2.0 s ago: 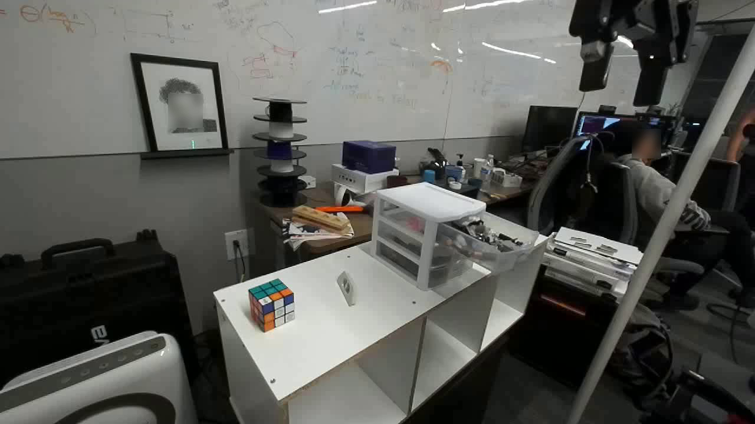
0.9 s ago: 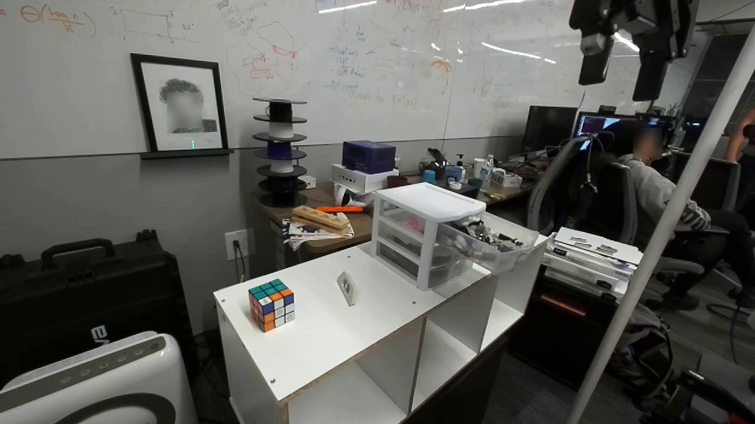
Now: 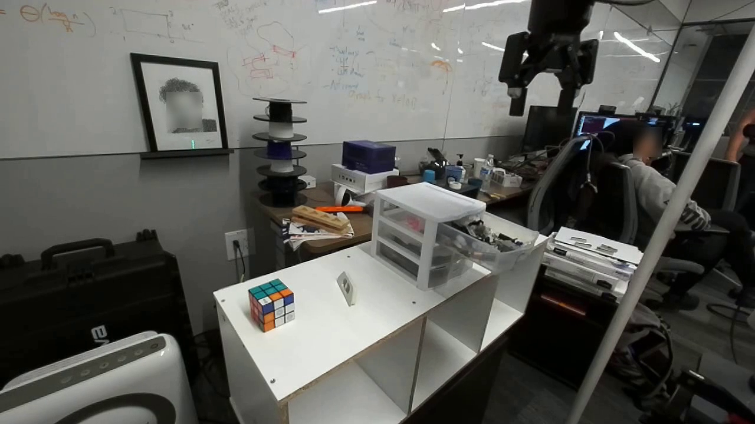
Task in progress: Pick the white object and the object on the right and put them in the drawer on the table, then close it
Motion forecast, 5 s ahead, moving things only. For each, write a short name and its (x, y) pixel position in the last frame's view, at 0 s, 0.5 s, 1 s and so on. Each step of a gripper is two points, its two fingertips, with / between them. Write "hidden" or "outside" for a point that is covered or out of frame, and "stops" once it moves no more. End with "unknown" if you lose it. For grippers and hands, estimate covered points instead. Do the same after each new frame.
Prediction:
gripper: (560, 116)/(517, 117) (483, 157)/(446, 163) (424, 184)/(389, 195) (403, 190)/(368, 201) (401, 189)/(366, 199) (401, 189)/(366, 199) (399, 194)/(364, 204) (369, 229)/(332, 243) (369, 253)/(332, 269) (374, 272)/(336, 288) (371, 284)/(337, 298)

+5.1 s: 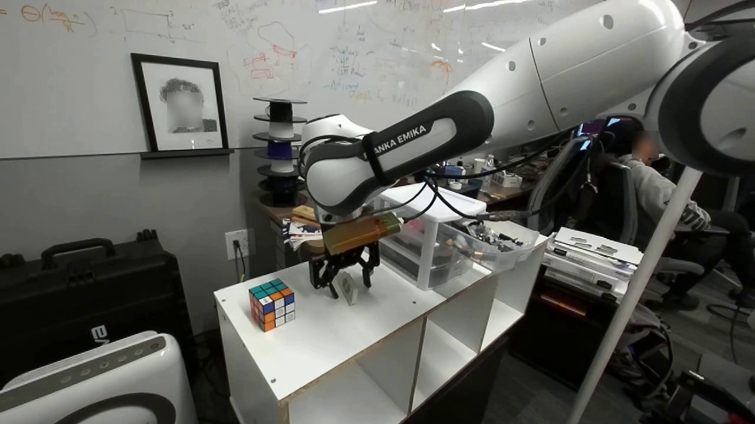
small flat white box: (346, 289) (342, 291) (337, 285) (329, 242) (340, 224) (362, 220) (369, 224) (386, 230) (442, 219) (491, 228) (505, 232)
gripper: (368, 285)/(337, 298) (346, 287)/(335, 292) (341, 281)/(333, 284) (329, 238)/(320, 241) (343, 216)/(334, 219) (365, 215)/(356, 220) (368, 218)/(358, 222) (382, 225)/(372, 229) (437, 210)/(427, 215) (493, 226)/(483, 228) (507, 228)/(497, 228)

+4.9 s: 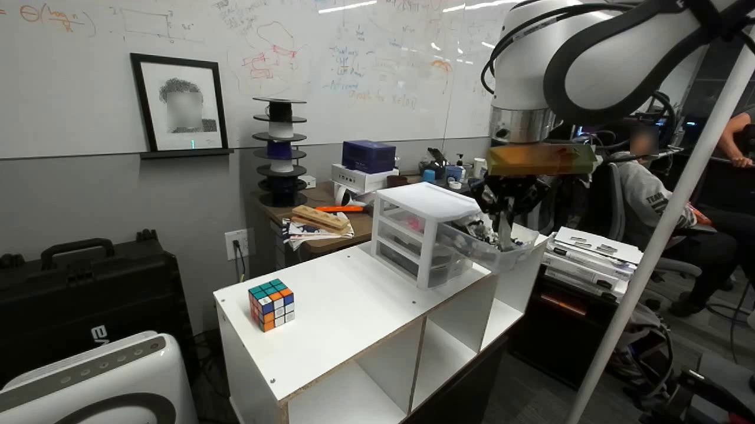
small flat white box: (504, 232) (516, 232) (516, 240) stops
gripper: (506, 229)/(496, 230) (519, 233)/(509, 232) (530, 228)/(517, 227) (530, 217)/(491, 212) (513, 208)/(466, 205) (499, 202)/(457, 204) (504, 209)/(464, 217) (509, 212)/(470, 222) (528, 172)/(491, 176) (550, 169)/(517, 171) (554, 185)/(527, 190)

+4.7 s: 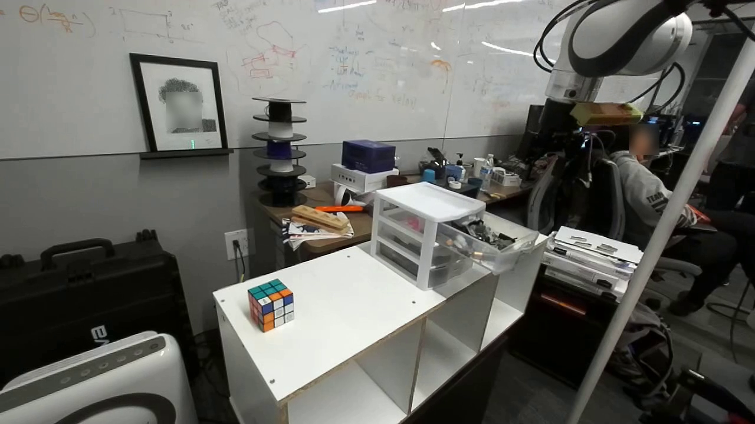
green and white packet: hidden hidden hidden hidden hidden hidden hidden hidden (496, 215) (497, 183) (477, 181)
gripper: (555, 177)/(526, 181) (544, 190)/(518, 196) (513, 212)/(490, 220) (499, 221)/(478, 232) (492, 226)/(472, 236) (482, 236)/(465, 242) (472, 237)/(467, 239) (474, 238)/(470, 239) (488, 209)/(484, 210) (499, 175)/(495, 177) (459, 183)/(456, 186)

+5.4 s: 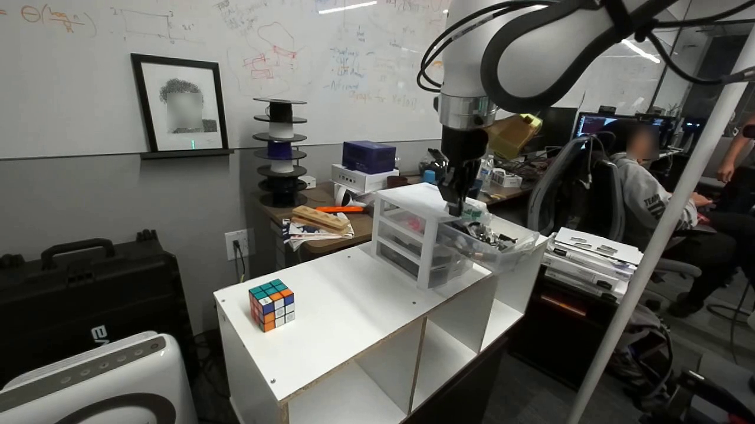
green and white packet: (471, 210) (483, 218) (494, 226) (495, 231) (493, 236) stops
gripper: (458, 211)/(455, 214) (468, 212)/(465, 216) (481, 226)/(480, 229) (491, 217)/(486, 226) (496, 203)/(485, 228) (511, 212)/(498, 241) (544, 215)/(526, 244) (573, 247)/(547, 276) (558, 258)/(535, 279) (556, 265)/(538, 277) (535, 256)/(527, 261)

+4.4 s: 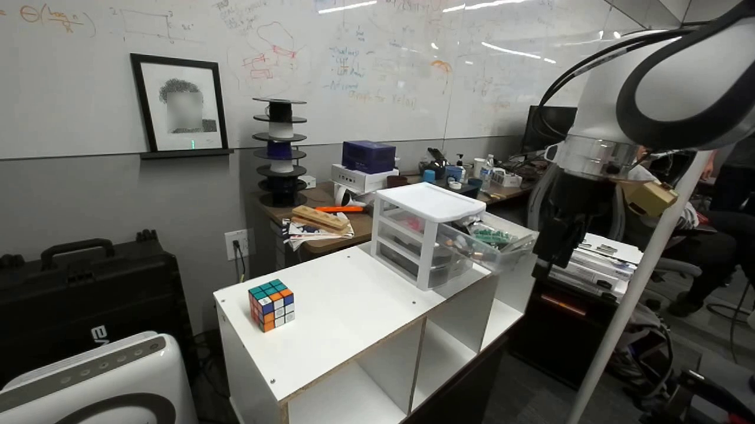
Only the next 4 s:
small flat white box: (517, 245) (514, 245) (511, 245) (500, 238) (482, 227) (471, 223) (462, 219) stops
green and white packet: (490, 236) (488, 234) (487, 233) (477, 227) (462, 221) (454, 219) hidden hidden hidden
clear plastic drawer: (484, 241) (481, 241) (479, 240) (469, 234) (452, 224) (441, 219) (432, 216) stops
gripper: (558, 266)/(539, 279) (537, 256)/(526, 262) (535, 258)/(533, 260) (534, 253)/(532, 256) (505, 221)/(502, 223) (498, 221)/(495, 222) (487, 219)/(484, 221) (482, 221)/(480, 223) (479, 229)/(477, 231)

